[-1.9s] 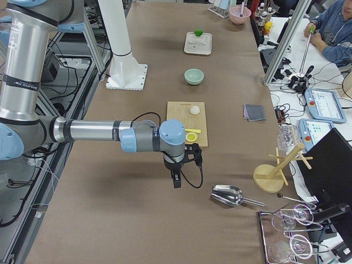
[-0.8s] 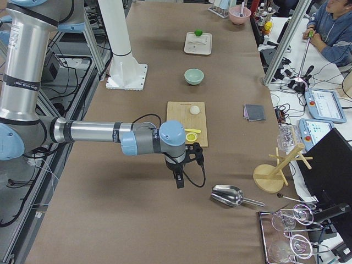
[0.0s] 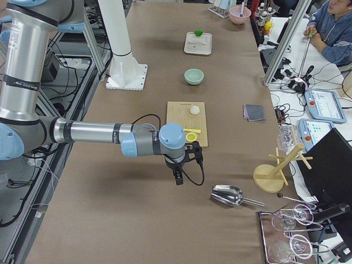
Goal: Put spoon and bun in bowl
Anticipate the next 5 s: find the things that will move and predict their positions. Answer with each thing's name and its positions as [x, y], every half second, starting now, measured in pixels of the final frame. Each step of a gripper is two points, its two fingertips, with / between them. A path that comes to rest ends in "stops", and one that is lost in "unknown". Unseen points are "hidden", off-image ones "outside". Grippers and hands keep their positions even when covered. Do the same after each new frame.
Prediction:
robot's left gripper: outside/[192, 2] outside/[193, 1] outside/[194, 3] [199, 3]/[198, 7] [203, 14]/[203, 18] [204, 25]/[203, 30] [202, 34]/[201, 39] [199, 40]/[198, 44] [199, 42]/[198, 44] [199, 43]/[198, 44] [201, 43]/[201, 44]
robot's right gripper: [175, 162]/[179, 180] [176, 160]/[181, 178] [182, 146]/[185, 164] [185, 138]/[187, 155] [187, 134]/[190, 150] [192, 122]/[194, 137] [192, 115]/[194, 129] [191, 110]/[193, 124] [189, 108]/[192, 121] stops

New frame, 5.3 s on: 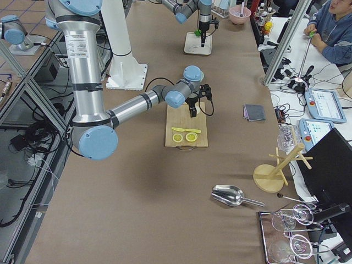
white bun: [195, 110] [195, 110] [195, 110] [195, 110] [195, 110] [194, 103] [193, 91] [192, 79] hidden hidden hidden
white spoon: [200, 46] [200, 56] [200, 65] [200, 70] [200, 74] [200, 76] [200, 76] [201, 76] hidden hidden hidden
robot's left gripper: [201, 47]/[201, 48] [199, 55]/[199, 56] [201, 66]/[201, 67] [200, 71]/[200, 72] [198, 72]/[199, 74] [198, 68]/[199, 74] [200, 59]/[201, 65] [204, 43]/[203, 47] [206, 34]/[205, 38] [207, 32]/[205, 36] [208, 22]/[206, 26]
robot's right gripper: [189, 104]/[192, 116] [189, 102]/[192, 113] [191, 104]/[194, 114] [191, 107]/[193, 113] [192, 110]/[192, 110] [192, 109]/[192, 109] [195, 99]/[195, 99] [192, 80]/[193, 80] [190, 72]/[190, 72] [189, 71]/[192, 77] [194, 77]/[198, 87]

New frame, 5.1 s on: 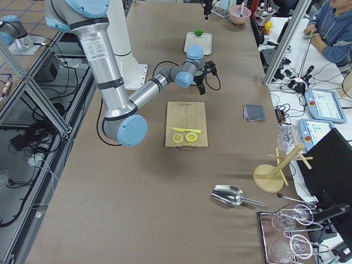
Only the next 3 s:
robot's left gripper: [208, 16]/[205, 21] [203, 2]/[200, 7] [198, 1]/[194, 6] [196, 1]/[194, 6] stops
robot's right gripper: [197, 83]/[201, 94] [199, 113]/[205, 127] [192, 147]/[198, 163] [188, 166]/[193, 184] stops

